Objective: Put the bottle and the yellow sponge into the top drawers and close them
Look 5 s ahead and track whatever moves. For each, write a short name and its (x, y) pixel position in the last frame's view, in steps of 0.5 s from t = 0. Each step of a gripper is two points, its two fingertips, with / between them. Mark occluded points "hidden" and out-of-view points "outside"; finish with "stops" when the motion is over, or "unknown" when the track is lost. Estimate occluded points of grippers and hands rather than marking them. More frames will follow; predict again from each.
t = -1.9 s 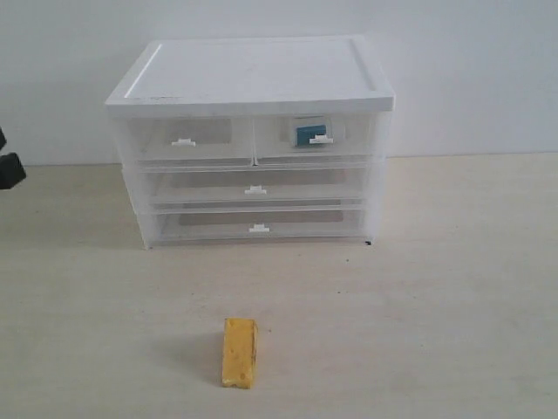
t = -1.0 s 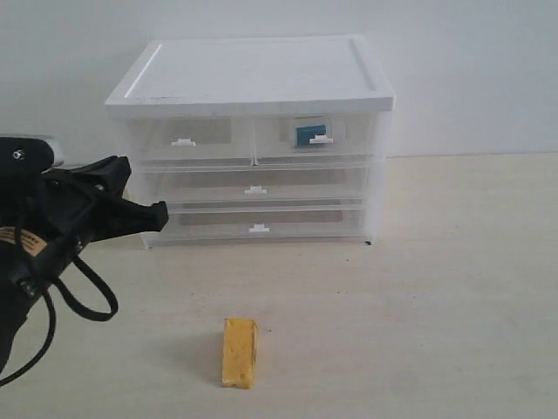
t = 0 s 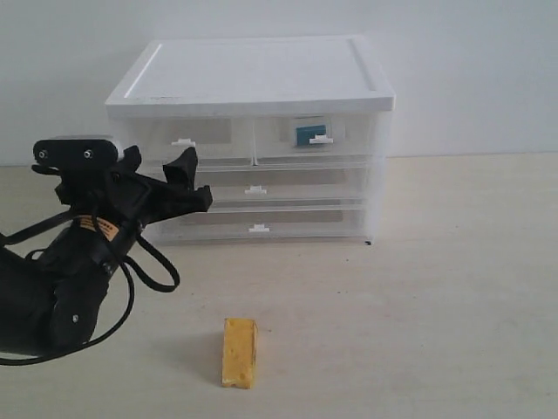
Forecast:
small clear plastic drawer: (188, 140) (188, 140) (188, 140) (188, 140) (187, 141) (179, 156) (175, 161) (172, 166) stops
robot's left gripper: (141, 154)/(194, 155) (148, 140)/(201, 142) (154, 138)/(206, 140) (157, 138)/(194, 137) (170, 142)/(194, 142) (168, 165)/(195, 166) (154, 184)/(182, 186) (147, 188)/(201, 191) (144, 222)/(213, 226) (158, 269)/(226, 293) (244, 312)/(303, 363)

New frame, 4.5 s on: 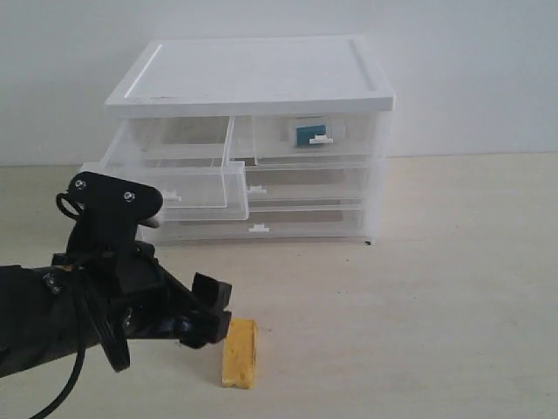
yellow sponge wedge: (239, 353) (239, 353) (239, 353) (238, 352) (234, 351) (236, 352) (235, 350) (227, 346) (244, 341) (293, 331) (302, 285)
robot's left gripper: (158, 269)/(226, 293) (244, 312)/(303, 363) (165, 327)/(232, 370) (220, 349)/(284, 375) (220, 339)/(282, 364) (216, 328)/(275, 358) (207, 327)/(266, 349) (229, 331)/(256, 342) (235, 323)/(262, 342) (285, 330)/(304, 369) (322, 265)/(334, 308)

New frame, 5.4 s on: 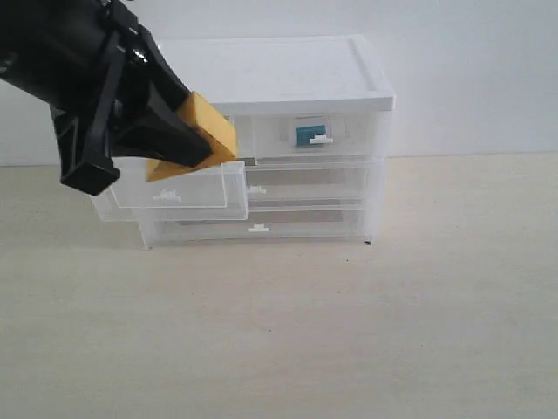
yellow sponge wedge: (194, 140) (155, 134) (176, 143) (180, 153) (183, 162) (184, 168) (184, 168) (184, 168) (188, 152) (191, 140) (193, 136)
small clear plastic drawer: (169, 169) (169, 169) (169, 169) (169, 169) (169, 169) (169, 169) (169, 169) (169, 169) (176, 158) (182, 149) (186, 143)
robot's left gripper: (195, 113)/(201, 149) (161, 117)/(158, 147) (183, 130)/(180, 158) (185, 116)/(185, 143) (186, 108)/(185, 148) (176, 71)/(180, 121) (124, 131)/(125, 134) (126, 214)/(127, 217) (159, 161)/(161, 164) (166, 131)/(168, 134) (164, 154)/(166, 157)

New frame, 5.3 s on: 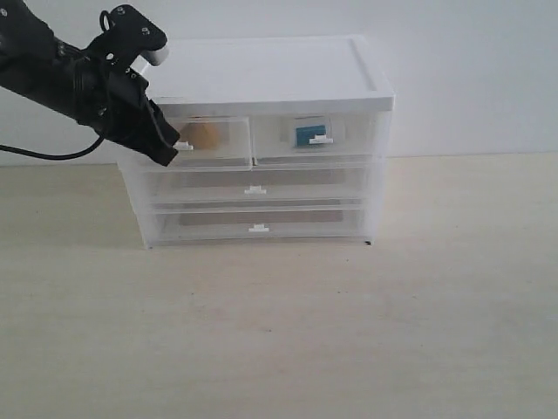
robot's left gripper: (170, 133)/(173, 135) (166, 134)/(168, 136) (73, 106)/(76, 107) outside outside outside outside outside stops

